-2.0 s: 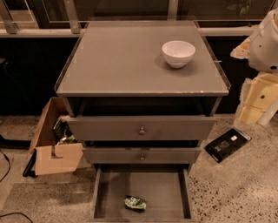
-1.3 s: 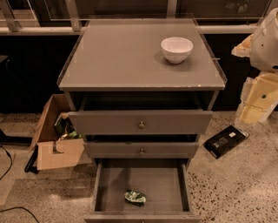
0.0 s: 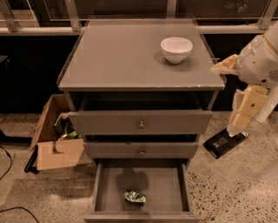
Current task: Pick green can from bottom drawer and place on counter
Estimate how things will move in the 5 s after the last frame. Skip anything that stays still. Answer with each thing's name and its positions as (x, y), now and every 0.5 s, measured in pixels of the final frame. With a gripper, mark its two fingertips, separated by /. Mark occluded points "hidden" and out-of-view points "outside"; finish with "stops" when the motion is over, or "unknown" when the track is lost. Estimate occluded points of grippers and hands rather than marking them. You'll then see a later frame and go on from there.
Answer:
two-fingered robot gripper: (211, 70)/(232, 134) (207, 70)/(231, 134) (205, 72)/(228, 137) (205, 80)/(221, 150) (203, 93)/(208, 159) (202, 95)/(208, 161) (198, 105)/(203, 169) (193, 118)/(195, 180) (189, 129)/(187, 190) (185, 133)/(183, 193) (179, 139)/(177, 198)

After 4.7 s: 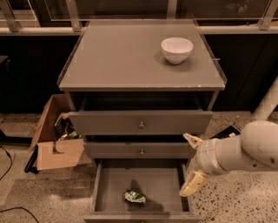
two-fingered robot gripper: (184, 135)/(182, 195) (176, 142)/(175, 199) (169, 148)/(167, 204) (168, 148)/(164, 201) (164, 148)/(156, 198) (160, 149)/(149, 196) (158, 149)/(147, 195) (156, 150)/(146, 195) (155, 152)/(146, 195) (154, 155)/(144, 198) (152, 156)/(140, 198)

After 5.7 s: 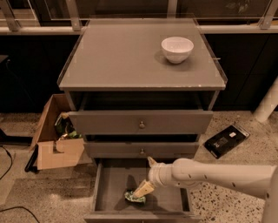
two-fingered robot gripper: (149, 157)/(135, 196) (146, 160)/(132, 197) (145, 165)/(130, 200) (144, 168)/(130, 203) (144, 172)/(130, 206) (144, 176)/(131, 209) (144, 176)/(130, 208) (143, 176)/(130, 207) (143, 177)/(129, 208) (141, 178)/(129, 207) (140, 181)/(129, 204)

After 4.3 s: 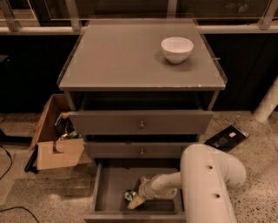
green can: (135, 197) (135, 195) (135, 194) (135, 193) (135, 192) (134, 191) (133, 189) (133, 186) (133, 183) (132, 180) (129, 178)
two-fingered robot gripper: (142, 177)/(129, 208) (140, 180)/(129, 205) (138, 183)/(130, 202) (137, 185)/(130, 200) (137, 185)/(130, 199) (136, 185)/(129, 199) (135, 182)/(129, 197) (135, 179)/(130, 194) (134, 176)/(130, 192) (133, 172)/(129, 188) (129, 170)/(126, 187)

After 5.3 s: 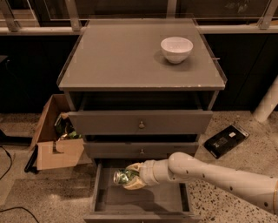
green can: (126, 177) (120, 172) (113, 164) (109, 157) (110, 151) (108, 141) (103, 123) (99, 105) (97, 87) (95, 77) (93, 76)
two-fingered robot gripper: (126, 168)/(123, 186) (119, 162)/(117, 182) (112, 154)/(111, 176) (107, 146)/(107, 169) (108, 139)/(108, 163) (106, 128)/(107, 153) (101, 110)/(102, 136) (97, 92)/(99, 119) (96, 73)/(97, 101) (94, 63)/(96, 91) (92, 63)/(93, 91)

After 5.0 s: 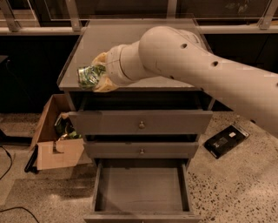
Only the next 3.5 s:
green can: (93, 76) (97, 65) (99, 61) (103, 60) (103, 60) (103, 59) (114, 59) (126, 60)
two-fingered robot gripper: (92, 63)/(93, 91) (96, 52)/(98, 79) (98, 49)/(100, 74) (103, 48)/(105, 73) (103, 48)/(106, 73) (103, 47)/(105, 73) (104, 37)/(108, 80) (105, 27)/(111, 88)

